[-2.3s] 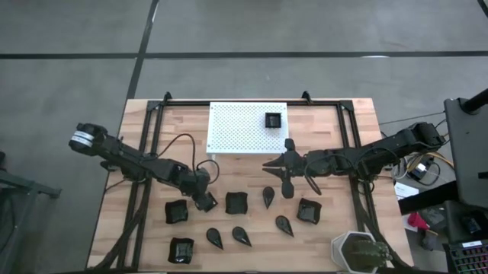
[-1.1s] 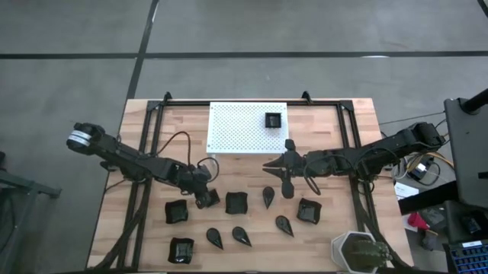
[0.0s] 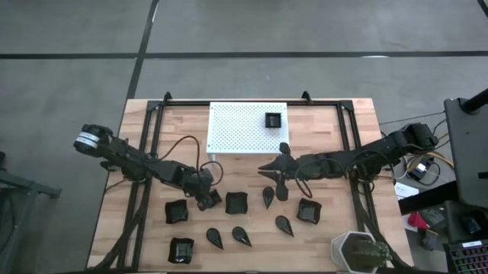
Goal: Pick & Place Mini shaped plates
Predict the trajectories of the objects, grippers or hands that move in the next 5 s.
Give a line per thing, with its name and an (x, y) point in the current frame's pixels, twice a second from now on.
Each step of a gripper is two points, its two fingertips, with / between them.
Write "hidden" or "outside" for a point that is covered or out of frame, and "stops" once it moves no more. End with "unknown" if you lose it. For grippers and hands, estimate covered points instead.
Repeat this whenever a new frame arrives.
small black square dish: (213, 199) (216, 196) (222, 180) (228, 161) (233, 145) (241, 140) (250, 141) (253, 141) (254, 140) (256, 136) (260, 125)
robot's left gripper: (209, 195)/(209, 195) (211, 192)/(211, 192) (212, 178)/(212, 178) (220, 156)/(220, 156) (224, 144)/(224, 144) (231, 139)/(231, 139) (242, 140)/(242, 140) (242, 141)/(242, 141) (243, 142)/(243, 142) (241, 139)/(245, 145) (242, 147)/(247, 156)
robot's right gripper: (258, 172)/(258, 169) (258, 172)/(258, 169) (258, 172)/(258, 169) (256, 167)/(257, 165) (257, 154)/(259, 150) (257, 146)/(259, 141) (258, 145)/(259, 141) (258, 144)/(259, 141) (258, 142)/(259, 142) (259, 137)/(259, 137) (266, 128)/(266, 128)

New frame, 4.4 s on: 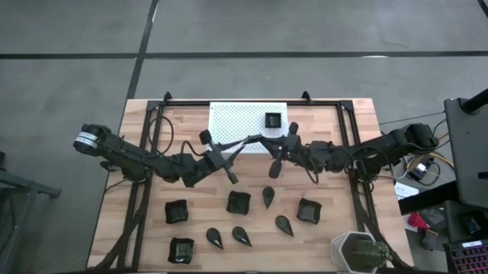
small black square dish: (255, 139) (259, 128) (264, 118) (271, 115) (273, 117) stops
robot's left gripper: (242, 140)/(244, 144) (241, 144)/(246, 153) (240, 157)/(243, 167) (231, 160)/(234, 170) stops
robot's right gripper: (259, 138)/(259, 138) (264, 130)/(264, 130) (273, 117)/(273, 117) (281, 119)/(281, 119) (282, 118)/(282, 118) (279, 116)/(279, 116) stops

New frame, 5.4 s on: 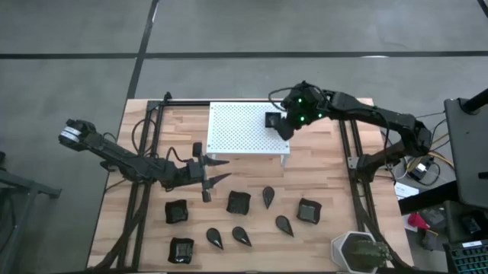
black wavy square plate: (239, 202) (239, 202) (239, 202) (239, 202) (239, 202) (239, 203) (240, 203) (240, 201) (241, 199) (241, 196) (243, 188)
robot's left gripper: (229, 162)/(231, 172) (229, 164)/(231, 173) (229, 177)/(229, 186) (224, 186)/(224, 194) (229, 200)/(229, 207) (238, 210)/(236, 218) (238, 209)/(237, 215) (238, 210)/(237, 213) (237, 210)/(237, 210) (239, 206)/(239, 206) (240, 199)/(240, 199)
robot's right gripper: (274, 129)/(276, 128) (257, 146)/(257, 146) (261, 177)/(261, 177) (277, 181)/(277, 181) stops

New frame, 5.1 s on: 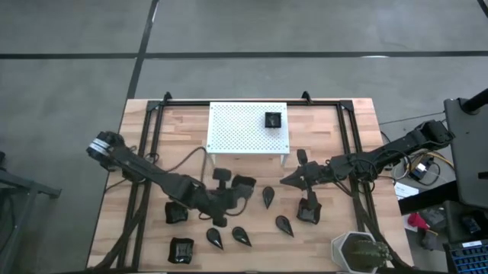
black wavy square plate: (243, 186) (243, 156) (244, 127) (248, 117) stops
robot's left gripper: (239, 196)/(239, 196) (241, 163)/(241, 163) (240, 133)/(240, 133) (246, 124)/(246, 124) (249, 124)/(249, 124) (250, 124)/(250, 124) (250, 124)/(250, 124) (250, 123)/(251, 128) (237, 136)/(238, 143) (226, 164)/(226, 170) (213, 185)/(214, 192)

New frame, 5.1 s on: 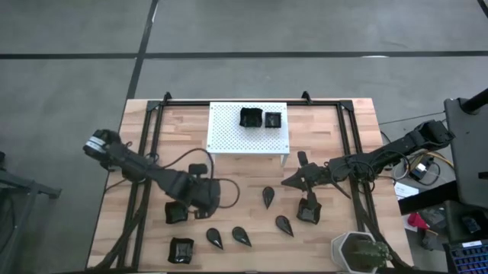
black wavy square plate: (176, 212) (177, 212) (178, 212) (178, 212) (178, 212) (178, 211) (183, 212) (194, 198) (210, 178) (221, 154) (228, 136)
robot's left gripper: (210, 188)/(211, 195) (198, 205)/(199, 212) (184, 218)/(184, 225) (176, 220)/(177, 227) (177, 220)/(178, 226) (178, 223)/(178, 223) (185, 222)/(185, 222) (193, 208)/(193, 208) (208, 187)/(208, 187) (219, 162)/(219, 162) (223, 145)/(223, 145)

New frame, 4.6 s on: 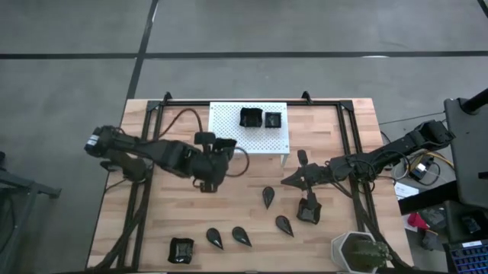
black wavy square plate: (223, 149) (229, 133) (233, 126) (237, 118) (241, 110) (244, 111) (248, 112) (251, 113) stops
robot's left gripper: (220, 158)/(220, 158) (224, 142)/(224, 142) (229, 132)/(229, 132) (233, 126)/(233, 126) (236, 120)/(236, 120) (245, 117)/(245, 117) (247, 119)/(247, 119) (249, 121)/(249, 121) (248, 120)/(249, 124) (253, 134)/(254, 139) (258, 169)/(258, 174)

